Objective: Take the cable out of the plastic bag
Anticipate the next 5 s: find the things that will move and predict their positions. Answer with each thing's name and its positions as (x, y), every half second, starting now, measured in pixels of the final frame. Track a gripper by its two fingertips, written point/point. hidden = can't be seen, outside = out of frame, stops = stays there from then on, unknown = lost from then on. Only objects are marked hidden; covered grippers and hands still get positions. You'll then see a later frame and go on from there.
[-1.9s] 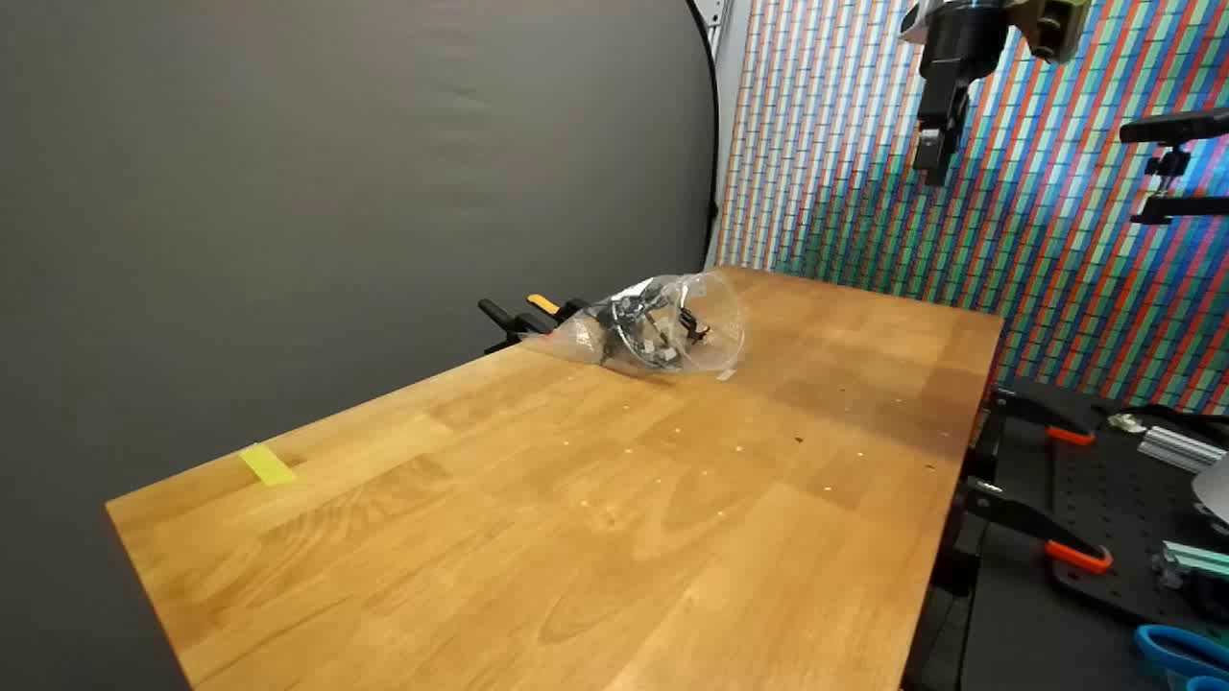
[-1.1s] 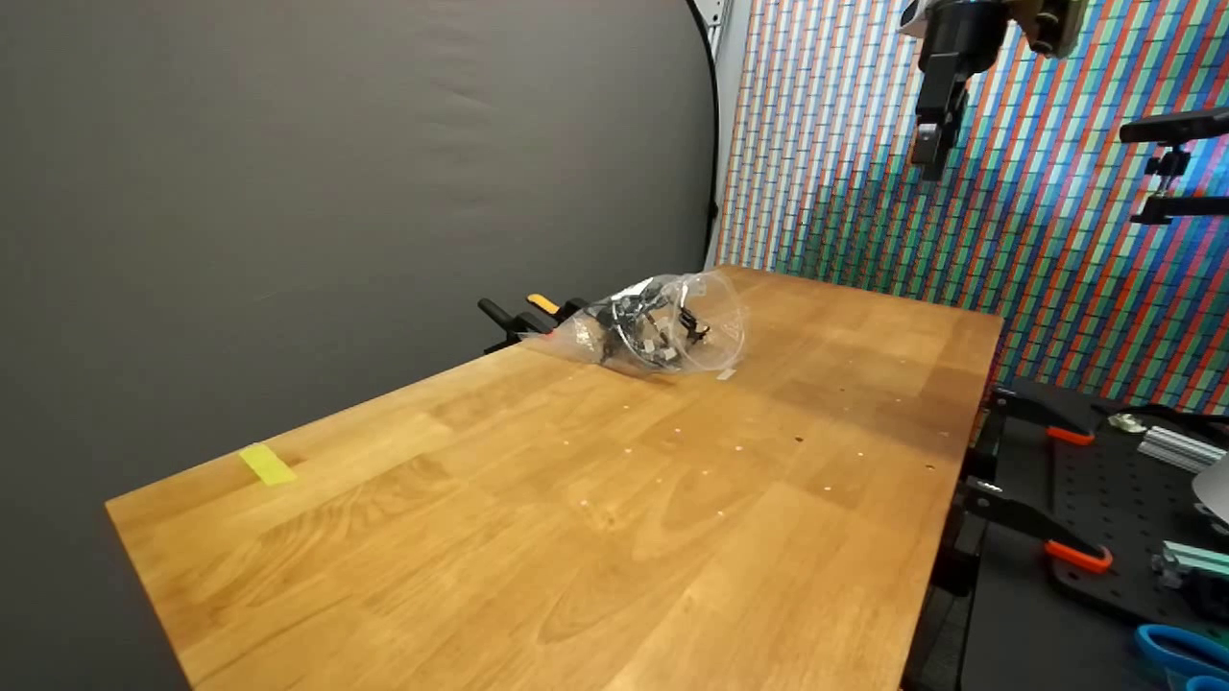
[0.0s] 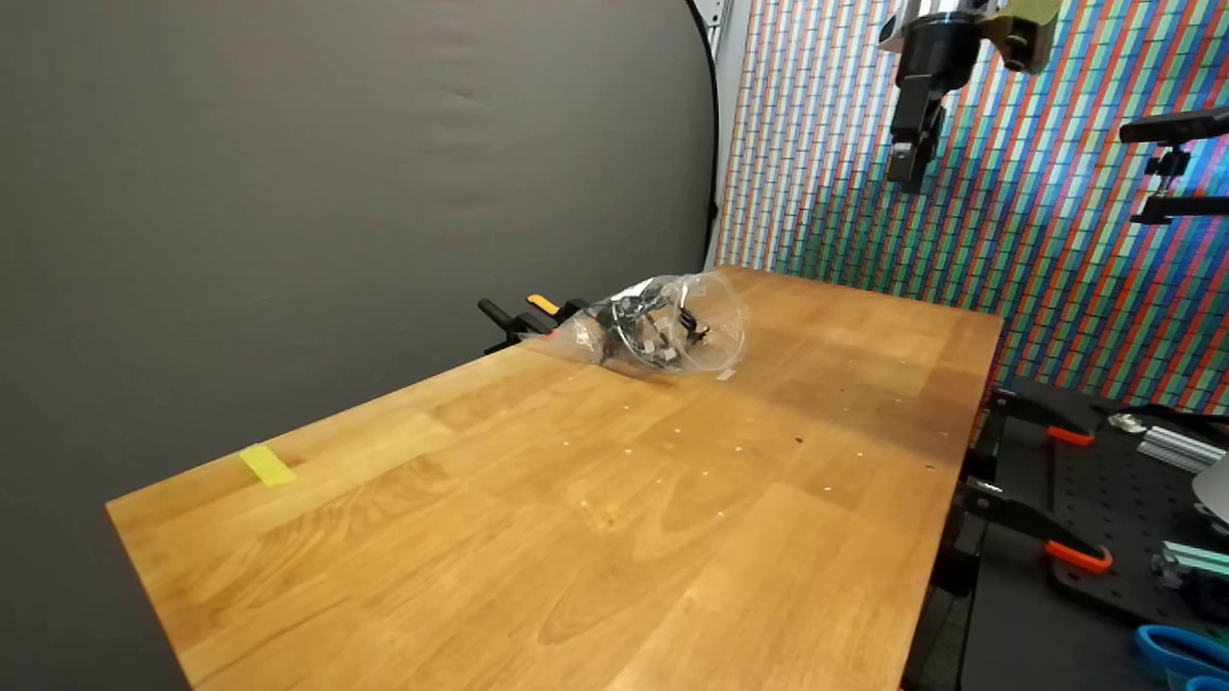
black cable assembly: (653, 328) (653, 328) (653, 328) (653, 328) (653, 328) (653, 328) (653, 328) (650, 329) (638, 330) (625, 327) (618, 324)
clear plastic bag: (649, 326) (649, 326) (649, 326) (649, 326) (649, 326) (649, 326) (649, 326) (645, 327) (627, 330) (617, 327) (613, 324)
gripper: (909, 194)/(898, 184) (834, 229)/(812, 222) (784, 262)/(755, 257) (763, 295)/(731, 292) (739, 309)/(704, 303) (726, 304)/(689, 295) (726, 306)/(690, 297) (720, 314)/(684, 306) (683, 349)/(648, 342) (667, 349)/(629, 344) (648, 349)/(628, 347)

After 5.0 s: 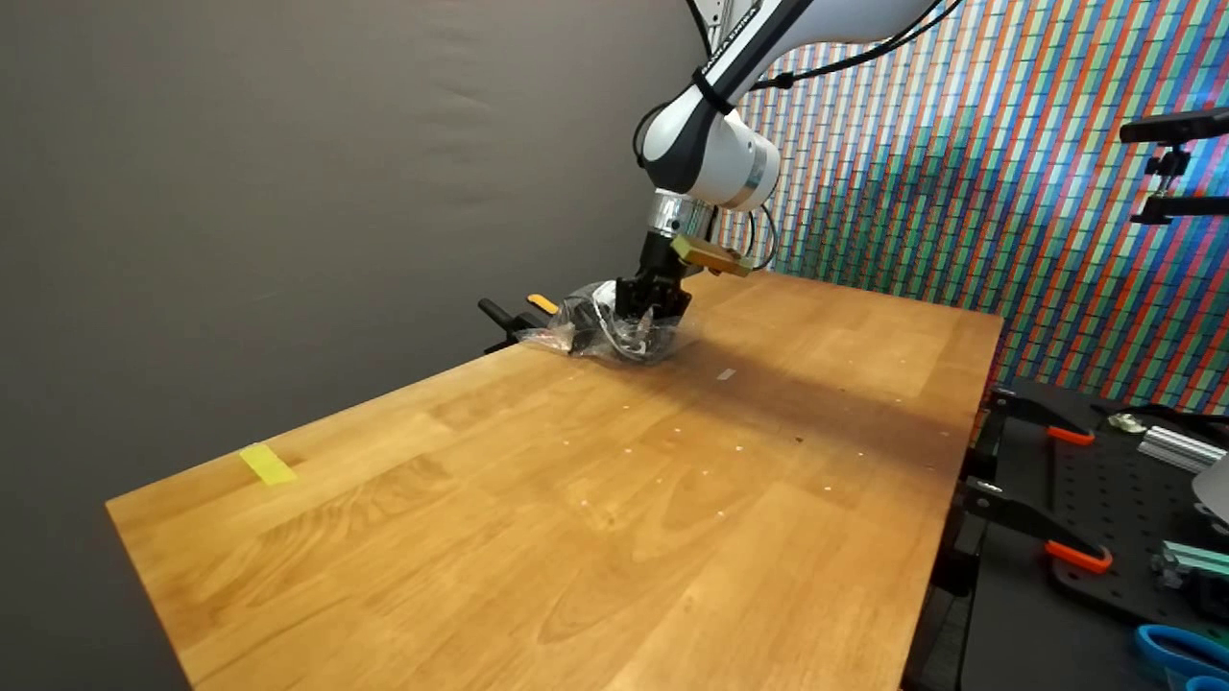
black cable assembly: (618, 324) (613, 323) (621, 334) (629, 346) (638, 359) (646, 412) (655, 465) (665, 511) (696, 461) (730, 416) (784, 432)
clear plastic bag: (613, 324) (609, 324) (607, 330) (605, 337) (603, 344) (614, 347) (625, 350) (636, 353) stops
gripper: (648, 349)/(628, 347) (637, 348)/(633, 347) (636, 350)/(632, 349) (646, 377)/(641, 377) (664, 387)/(659, 387) (687, 382)/(681, 382) (726, 413)/(720, 413) (754, 383)/(748, 383) (766, 336)/(760, 337) (825, 336)/(821, 337) (835, 319)/(820, 312)

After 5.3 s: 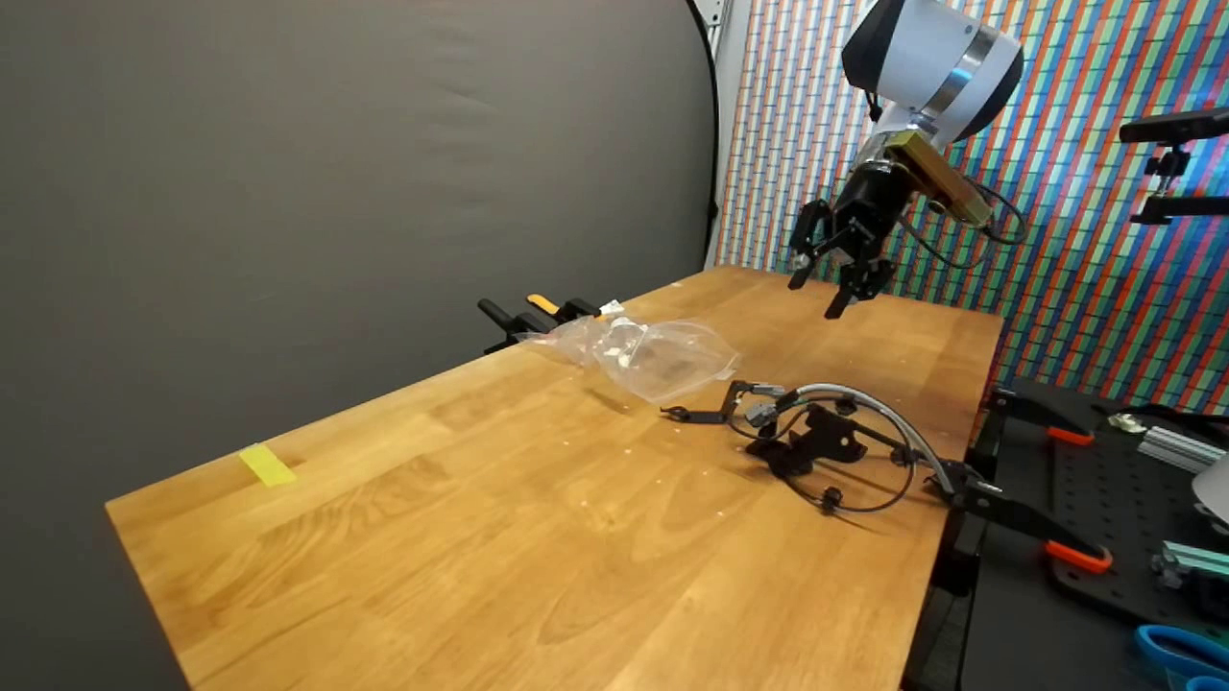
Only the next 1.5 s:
gripper: (832, 319)/(799, 292) (807, 292)/(763, 250) (775, 290)/(726, 255) (778, 291)/(730, 257)

